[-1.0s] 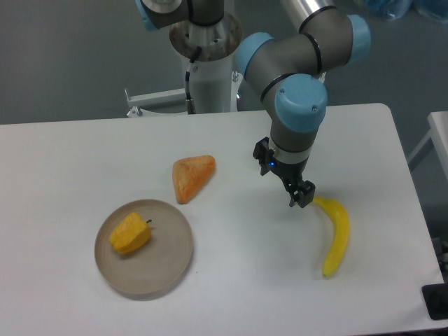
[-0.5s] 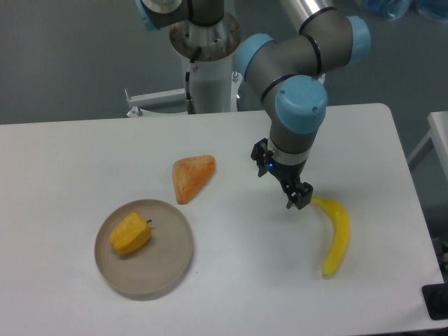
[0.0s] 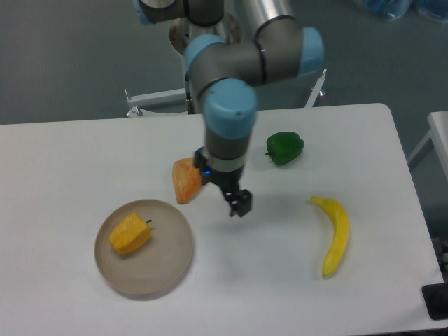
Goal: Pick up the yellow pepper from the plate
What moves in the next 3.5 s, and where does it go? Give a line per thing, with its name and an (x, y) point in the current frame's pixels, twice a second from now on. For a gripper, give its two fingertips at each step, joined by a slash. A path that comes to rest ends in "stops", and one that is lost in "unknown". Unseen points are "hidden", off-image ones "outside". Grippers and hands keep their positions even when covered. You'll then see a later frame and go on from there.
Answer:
yellow pepper: (130, 234) (130, 234) (130, 234) (130, 234) (130, 234) (152, 219) (211, 191) (251, 175)
gripper: (235, 213)/(209, 184) (170, 226)/(143, 200) (149, 240)/(124, 215) (142, 243)/(118, 219) (140, 246)/(125, 230) (150, 228)/(144, 223) (214, 193)/(207, 188) (273, 178)/(269, 171)

